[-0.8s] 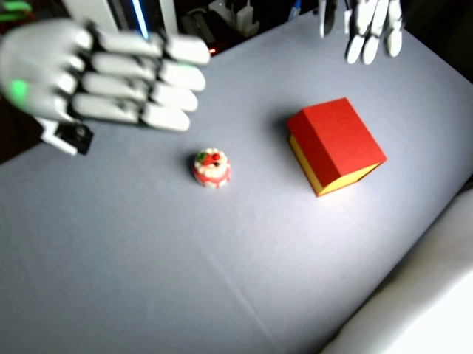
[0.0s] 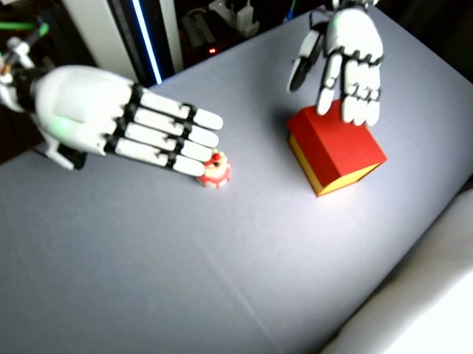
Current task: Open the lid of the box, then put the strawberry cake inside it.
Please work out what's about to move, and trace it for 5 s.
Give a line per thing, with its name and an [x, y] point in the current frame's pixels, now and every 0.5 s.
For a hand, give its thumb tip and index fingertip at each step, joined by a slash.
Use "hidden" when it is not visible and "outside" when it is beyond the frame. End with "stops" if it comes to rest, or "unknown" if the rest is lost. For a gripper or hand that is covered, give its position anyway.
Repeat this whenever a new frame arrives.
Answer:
red and yellow lidded box: [336, 147] [336, 147] [336, 147] [337, 148] [342, 149] [357, 144] [362, 145] [350, 155] stops
left robot hand: [172, 110]/[221, 123] [169, 109]/[221, 128] [167, 108]/[221, 131] [168, 110]/[219, 134] [168, 112]/[217, 137] [168, 113]/[216, 139] [168, 115]/[216, 140] [183, 125]/[227, 139] [214, 140]/[252, 138] [238, 139]/[271, 138] [262, 138]/[290, 138]
right robot hand: [293, 89]/[321, 113] [291, 104]/[326, 132] [289, 116]/[328, 147] [290, 118]/[332, 151] [311, 104]/[366, 131] [355, 84]/[433, 89] [381, 81]/[461, 71] [361, 76]/[418, 79] [339, 62]/[369, 76] [328, 58]/[354, 73] [316, 53]/[338, 70]

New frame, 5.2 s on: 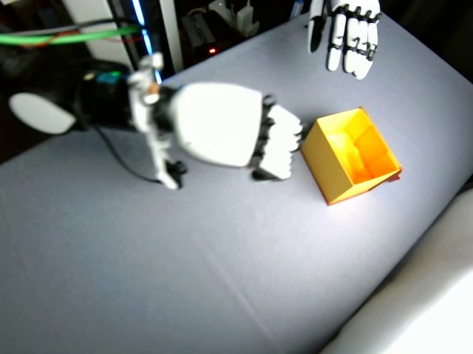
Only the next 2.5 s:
small strawberry cake: hidden [356, 131] [355, 139] [353, 150] [350, 150] [347, 150]
left robot hand: [271, 138]/[297, 138] [335, 122]/[365, 126] [358, 124]/[392, 129] [356, 132]/[393, 133] [354, 120]/[393, 106] [353, 108]/[393, 78]
right robot hand: [312, 51]/[332, 69] [305, 49]/[326, 68] [301, 53]/[325, 72] [299, 58]/[328, 78] [299, 51]/[330, 72] [299, 44]/[331, 65]

